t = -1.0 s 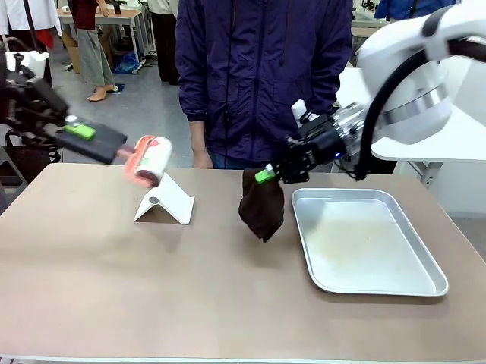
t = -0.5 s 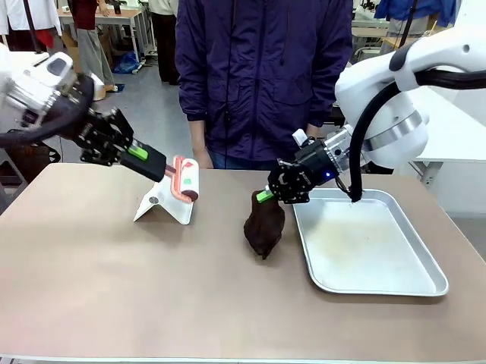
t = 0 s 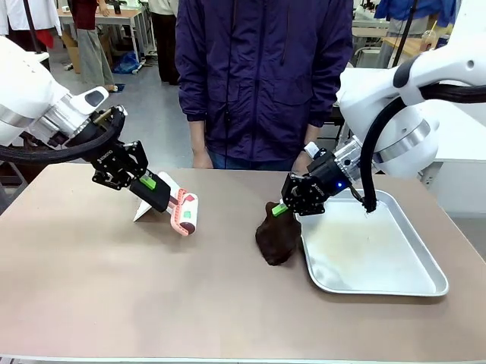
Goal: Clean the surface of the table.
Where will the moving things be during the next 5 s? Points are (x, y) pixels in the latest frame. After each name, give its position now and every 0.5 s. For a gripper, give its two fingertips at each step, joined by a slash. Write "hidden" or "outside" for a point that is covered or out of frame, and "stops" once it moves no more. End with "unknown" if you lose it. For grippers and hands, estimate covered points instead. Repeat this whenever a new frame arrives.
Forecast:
pink lint roller with black handle: (169, 205) (169, 205) (168, 203) (167, 199) (166, 194) (170, 192) stops
robot's left gripper: (154, 188)/(148, 192) (155, 189)/(148, 193) (155, 189)/(148, 193) (155, 175)/(148, 179) (155, 176)/(148, 179) (160, 174)/(153, 178) (163, 175)/(156, 178) (164, 172)/(148, 179) (162, 172)/(142, 180) (158, 160)/(128, 173) (137, 155)/(105, 171)
robot's right gripper: (275, 216)/(273, 214) (276, 217)/(274, 215) (276, 217)/(274, 215) (272, 218)/(270, 216) (269, 220)/(267, 218) (267, 227)/(265, 225) (266, 227)/(264, 225) (268, 229)/(262, 224) (274, 233)/(258, 221) (283, 236)/(257, 219) (301, 223)/(265, 221)

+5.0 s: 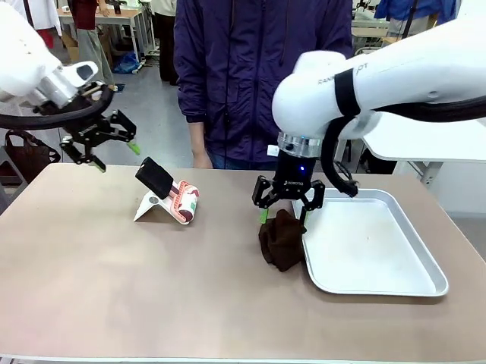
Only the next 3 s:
robot's left gripper: (137, 155)/(105, 171) (103, 155)/(71, 174) (73, 153)/(47, 181) (49, 142)/(33, 176) (33, 133)/(31, 173) (39, 138)/(35, 177) (38, 139)/(34, 177)
robot's right gripper: (301, 223)/(265, 221) (293, 206)/(254, 206) (316, 208)/(281, 190) (383, 200)/(372, 162) (432, 176)/(448, 132) (426, 175)/(439, 131) (428, 175)/(441, 131)

